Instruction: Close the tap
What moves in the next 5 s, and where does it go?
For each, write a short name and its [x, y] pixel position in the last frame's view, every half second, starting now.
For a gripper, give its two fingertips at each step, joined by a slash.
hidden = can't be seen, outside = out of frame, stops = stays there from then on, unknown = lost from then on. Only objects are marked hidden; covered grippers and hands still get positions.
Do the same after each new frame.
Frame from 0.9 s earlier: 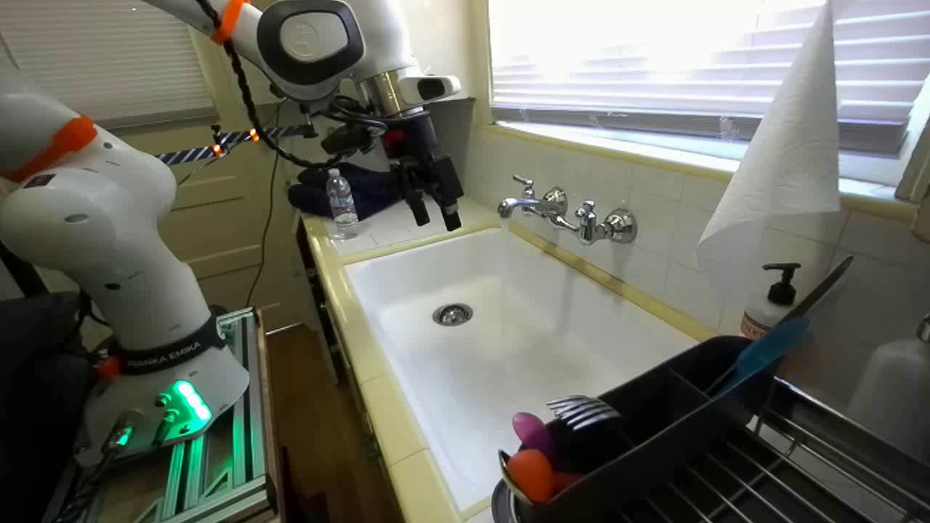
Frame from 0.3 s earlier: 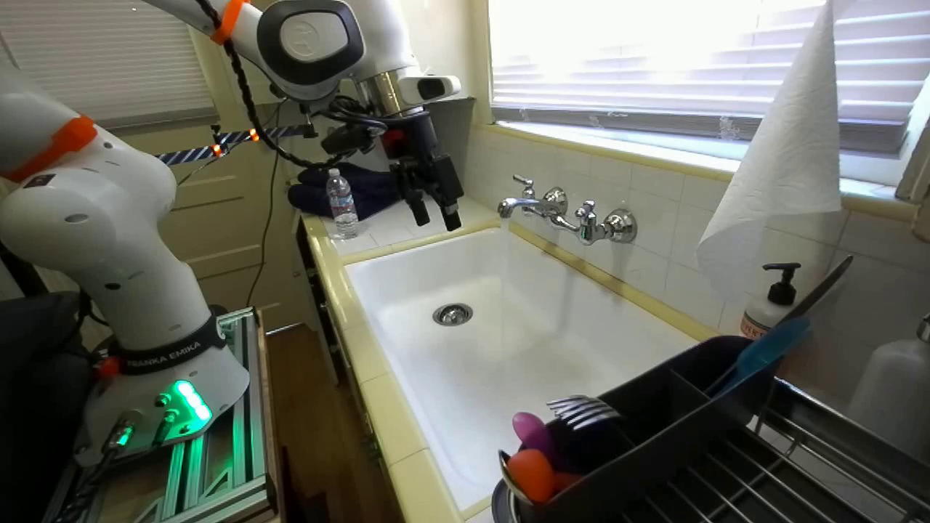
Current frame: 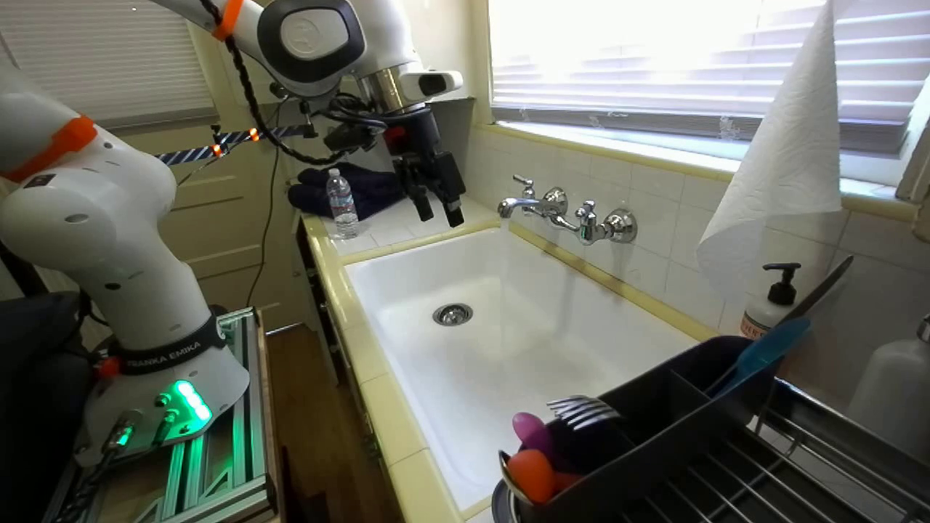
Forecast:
chrome tap handle: [584, 211] [584, 211] [584, 211] [584, 211] [584, 211] [584, 211] [584, 211] [590, 211] [599, 210] stops
gripper: [458, 225]/[429, 220] [494, 201]/[471, 190] [525, 208]/[507, 193] [550, 219]/[536, 205] [563, 220]/[558, 214] [568, 221]/[567, 221] [571, 223]/[571, 223] [581, 224]/[581, 224] [595, 221]/[595, 221] stops

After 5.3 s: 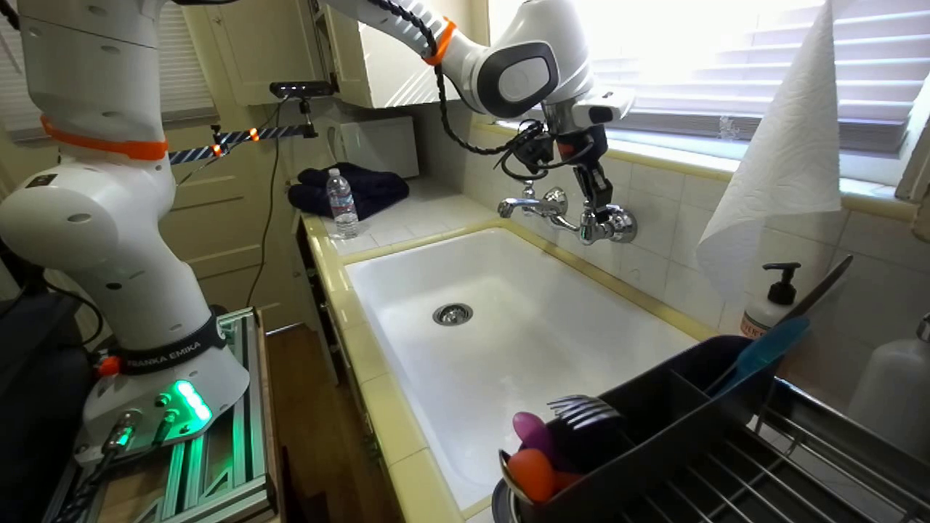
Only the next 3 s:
gripper: [602, 222]/[602, 221] [601, 215]/[601, 215] [576, 209]/[575, 209] [546, 205]/[537, 198] [523, 196]/[504, 183] [498, 185]/[476, 174] [480, 176]/[457, 167]

